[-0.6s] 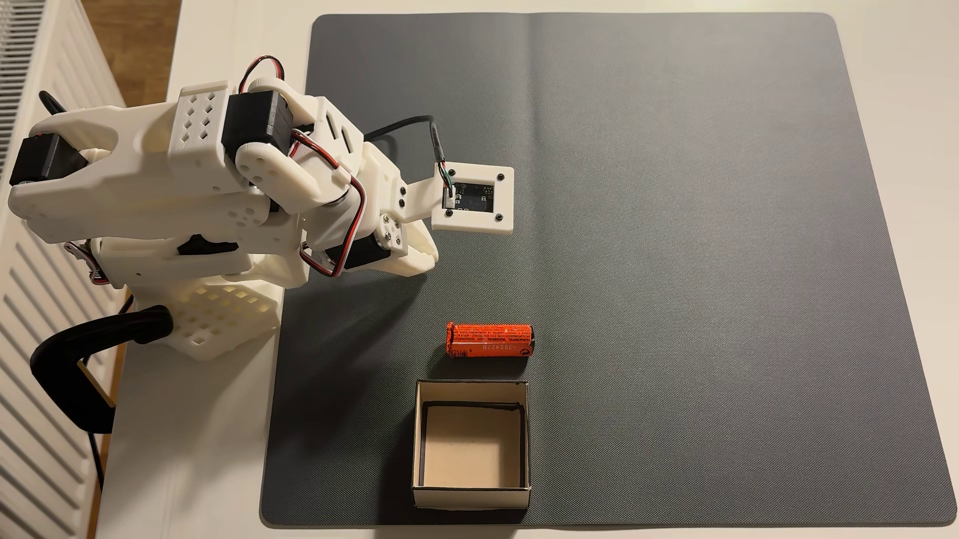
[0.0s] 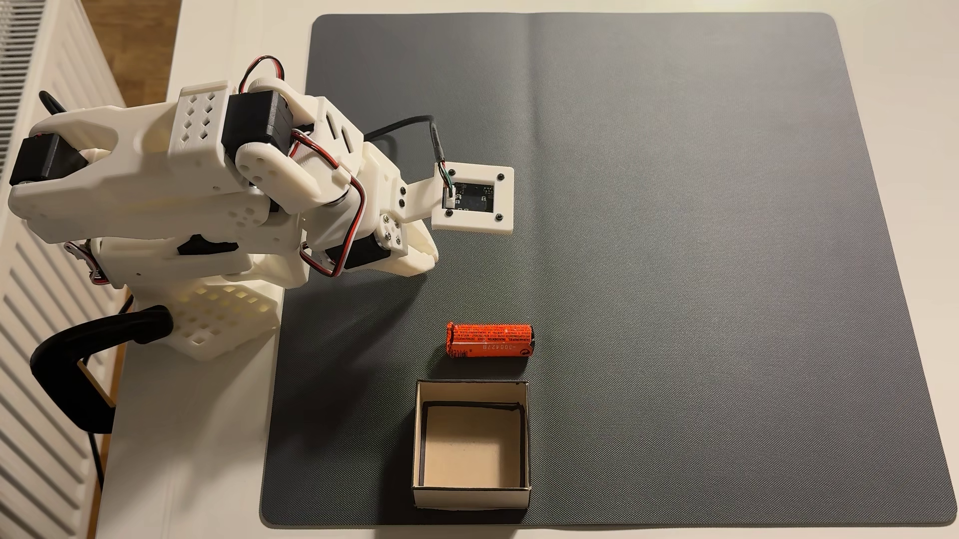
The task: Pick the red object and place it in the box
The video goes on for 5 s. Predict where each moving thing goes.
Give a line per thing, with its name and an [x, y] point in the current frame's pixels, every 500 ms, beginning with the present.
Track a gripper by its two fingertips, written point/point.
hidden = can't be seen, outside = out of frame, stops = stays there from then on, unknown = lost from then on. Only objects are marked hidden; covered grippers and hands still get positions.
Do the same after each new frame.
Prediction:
red cylindrical battery: [490, 340] [490, 340] [490, 340] [490, 340] [490, 340] [490, 340] [490, 340] [490, 340] [490, 340] [490, 335] [517, 324]
gripper: [455, 274]/[455, 274] [455, 274]/[455, 274] [456, 272]/[456, 272] [489, 218]/[489, 218] [491, 276]/[491, 276] [509, 294]/[494, 294] [535, 328]/[512, 330] [526, 337]/[499, 339] [522, 341]/[496, 344] [520, 342]/[506, 343] [548, 312]/[532, 314]

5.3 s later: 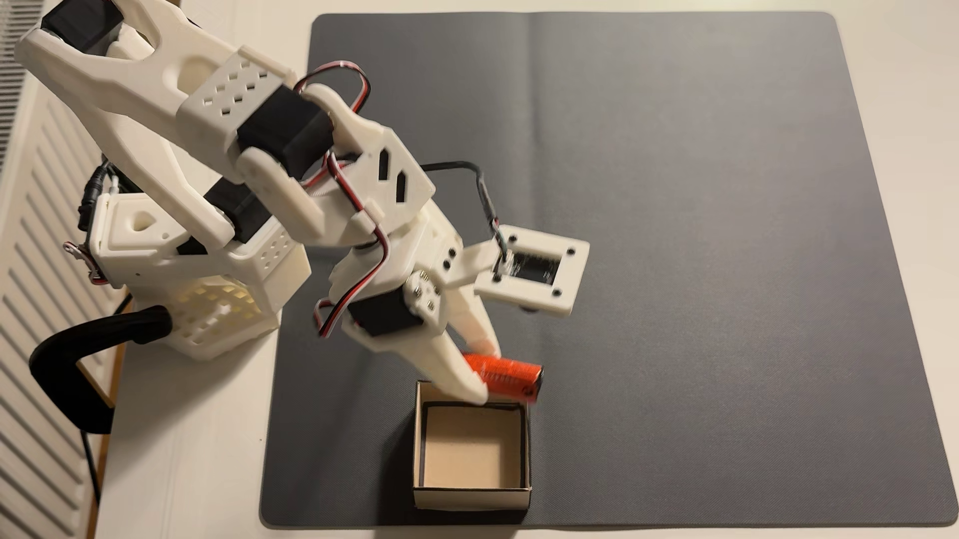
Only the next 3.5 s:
red cylindrical battery: [498, 376] [482, 398] [468, 439] [472, 425] stops
gripper: [510, 386]/[493, 388] [498, 411]/[482, 412] [504, 406]/[477, 407] [545, 312]/[544, 312] [523, 181]/[523, 181] [502, 227]/[502, 227] [488, 253]/[488, 253] [456, 265]/[456, 265]

